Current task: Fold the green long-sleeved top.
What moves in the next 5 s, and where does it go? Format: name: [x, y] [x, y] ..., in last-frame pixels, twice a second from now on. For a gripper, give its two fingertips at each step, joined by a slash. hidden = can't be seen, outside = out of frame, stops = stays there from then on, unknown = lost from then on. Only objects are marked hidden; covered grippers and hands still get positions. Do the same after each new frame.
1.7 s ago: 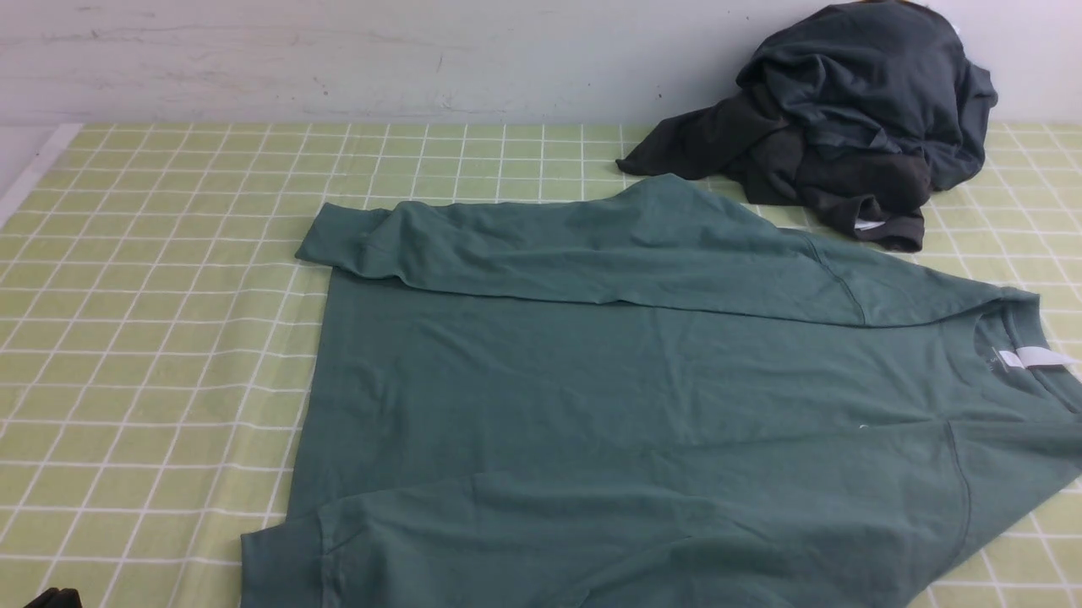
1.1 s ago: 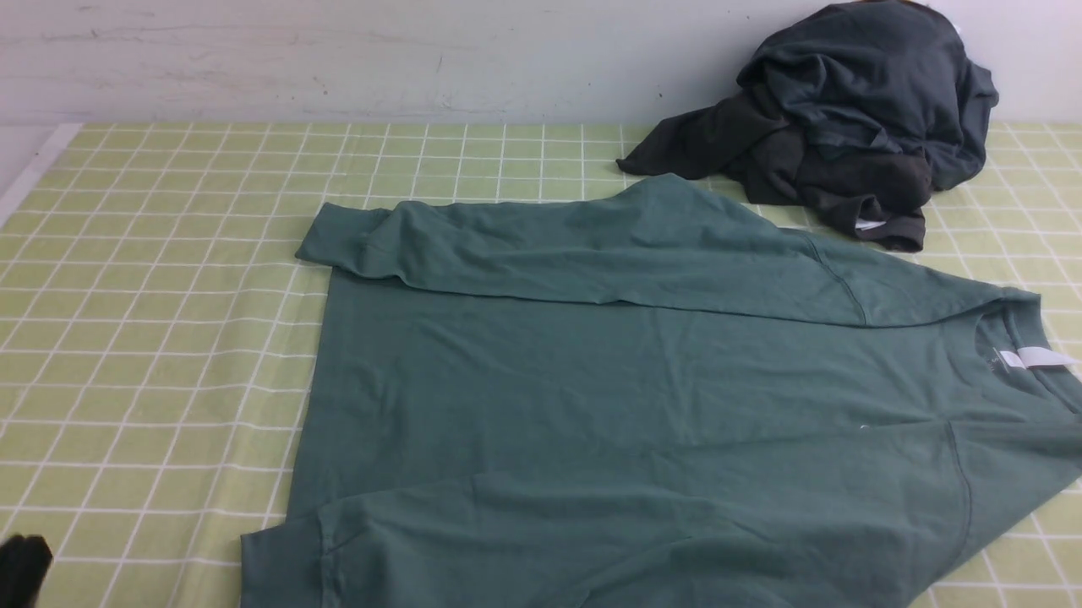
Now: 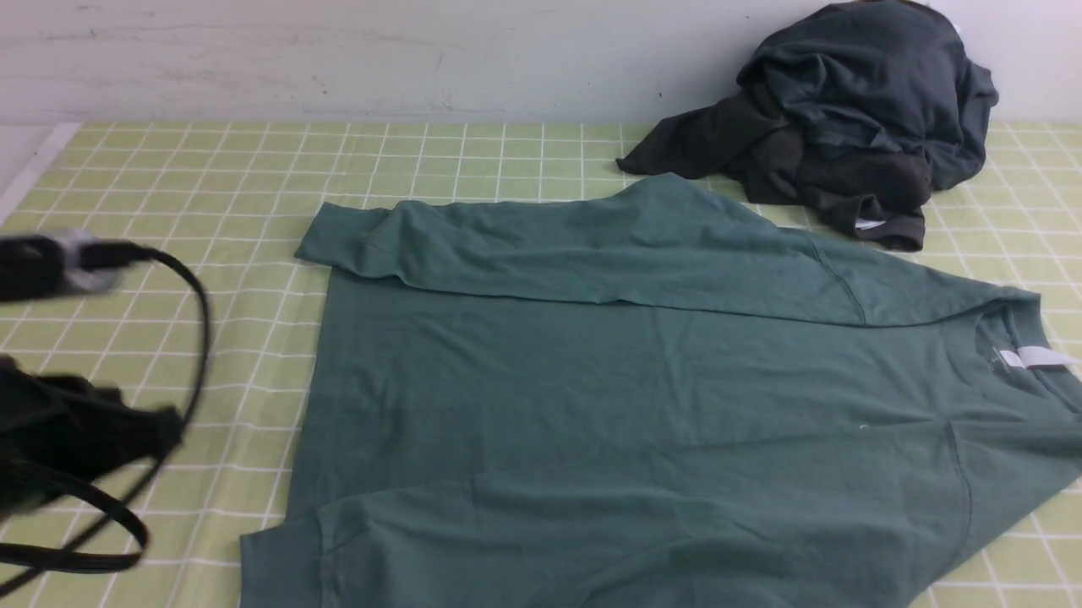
robot's left gripper: [114, 395]/[114, 395] [253, 545]/[293, 548] [272, 528]/[279, 529] [249, 462]/[253, 463] [265, 558]/[297, 559] [255, 560]/[299, 563] [229, 545]/[282, 543] [278, 511]/[281, 511] [317, 227]/[320, 227] [315, 246]/[339, 247] [312, 244]/[355, 246]
robot's right gripper: outside [932, 529]/[932, 529] [923, 523]/[923, 523] [922, 520]/[922, 520] [915, 520]/[915, 520] stops

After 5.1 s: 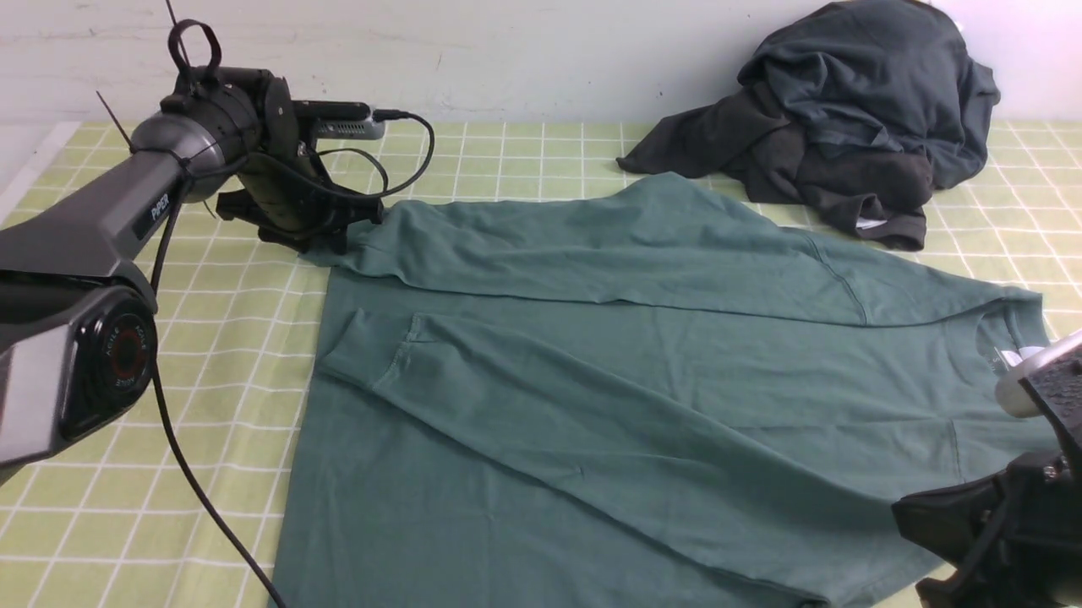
robot's left gripper: [319, 244]/[347, 245] [401, 97]/[402, 97] [371, 296]/[373, 296] [315, 411]/[348, 419] [291, 495]/[326, 510] [208, 591]/outside [230, 562]/[266, 582] [232, 559]/[268, 578] [232, 559]/[268, 579] [232, 559]/[268, 578] [217, 599]/outside
robot's right gripper: [909, 515]/[909, 515] [917, 519]/[917, 519] [951, 488]/[952, 487] [947, 491]/[947, 491] [880, 335]/[924, 318] [823, 315]/[868, 306] [839, 309]/[851, 307] [876, 268]/[878, 268] [846, 319]/[869, 317] [891, 277]/[893, 276] [896, 308]/[914, 303]

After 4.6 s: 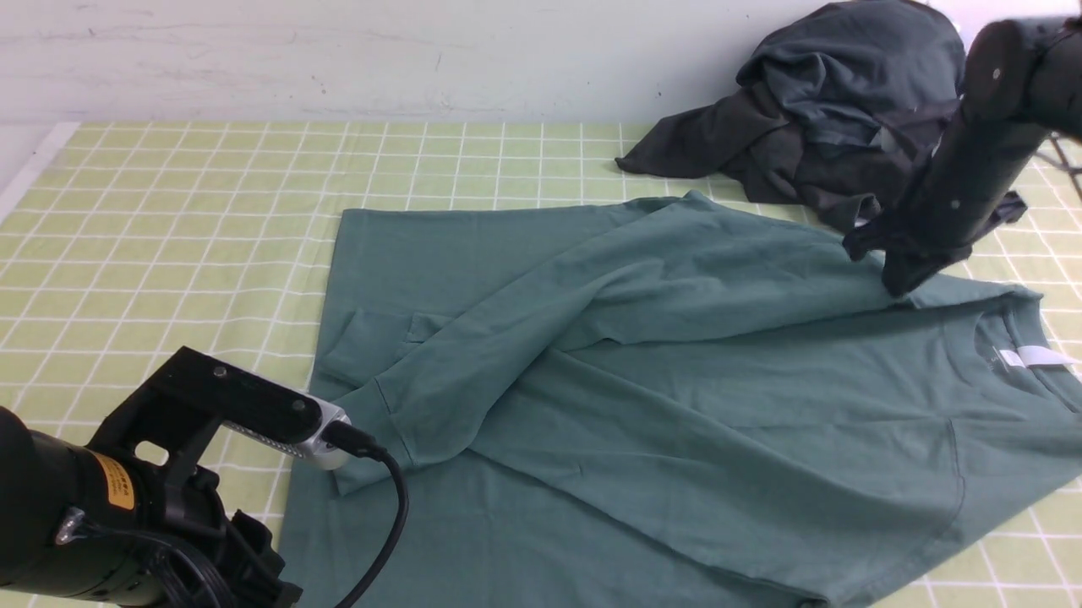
green long-sleeved top: [654, 421] [654, 422] [654, 422] [654, 422] [654, 422] [654, 421] [654, 417] [646, 356] [648, 293] [662, 288] [667, 294]
robot's left gripper: [232, 558]/[267, 578] [226, 601]/outside outside outside [289, 597]/[289, 597] [292, 606]/outside [290, 606]/[291, 606] [287, 363]/[289, 365] [335, 160]/[337, 161] [336, 163]/[357, 167] outside
robot's right gripper: [892, 291]/[894, 290] [893, 281]/[922, 274] [861, 135]/[905, 129] [860, 25]/[873, 12] [969, 544]/[970, 530] [978, 551]/[967, 497] [983, 530]/[982, 524] [992, 382]/[993, 379] [858, 209]/[859, 206] [886, 220]/[912, 198] [1024, 275]/[1075, 276]

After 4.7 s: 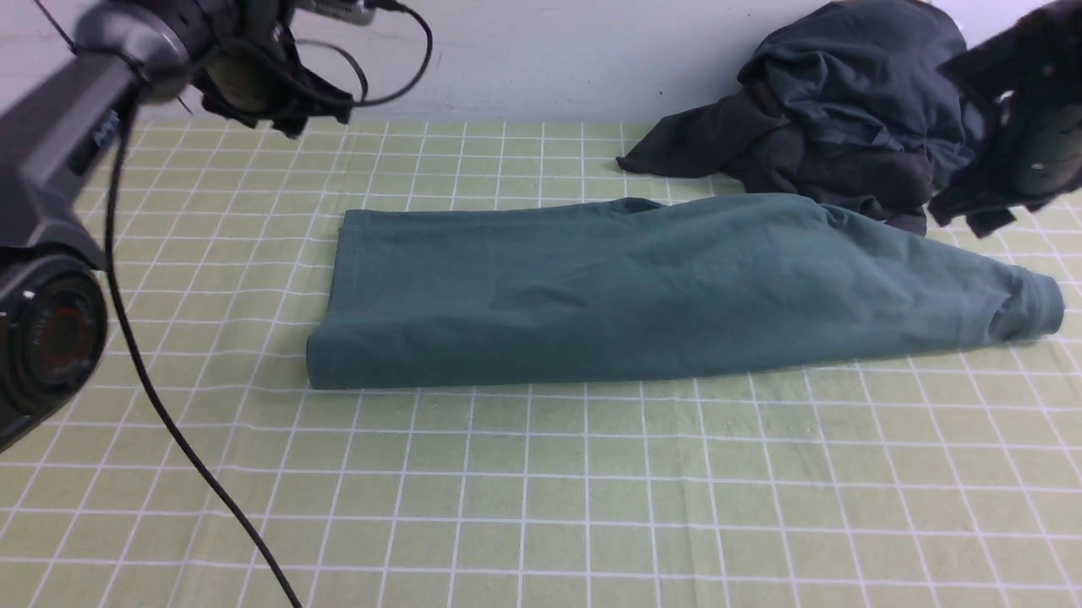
green long-sleeved top: [668, 294] [666, 294] [667, 290] [680, 270] [655, 286] [636, 299] stops
robot's left gripper: [268, 111]/[302, 121] outside outside outside/[2, 469] outside/[5, 463] outside/[10, 443] stops
robot's right gripper: [980, 230]/[1026, 208] [1011, 311]/[1070, 320] [1047, 270]/[1052, 271] [803, 7]/[806, 7] [480, 223]/[505, 203] [486, 284]/[501, 275] [492, 111]/[501, 105] outside outside [1065, 570]/[1065, 570] outside

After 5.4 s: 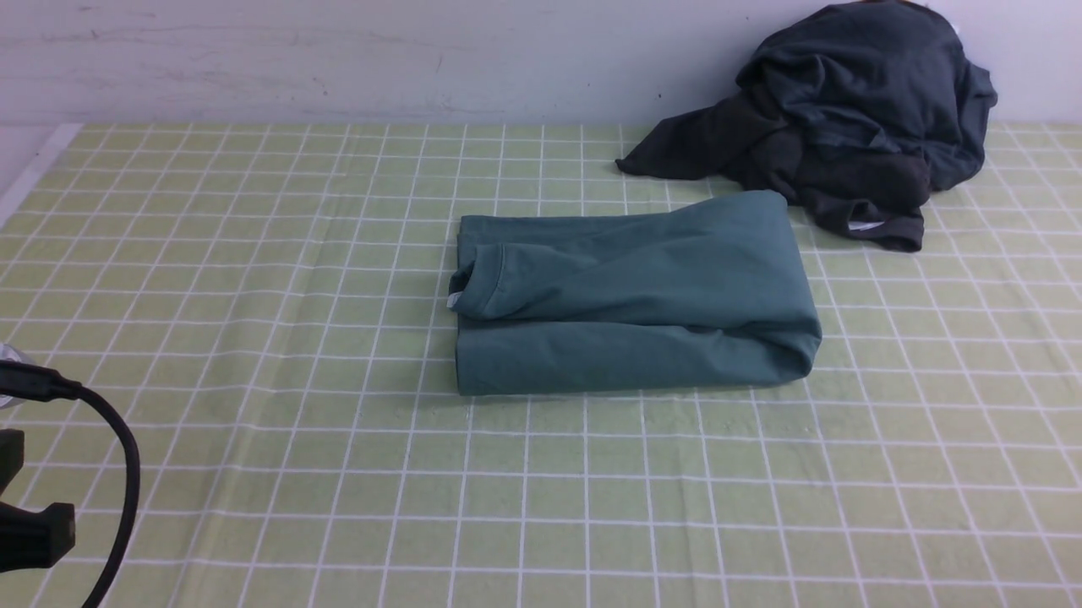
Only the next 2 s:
robot's left gripper: outside/[10, 443] outside/[10, 443] outside [42, 606]/outside [44, 606]/outside

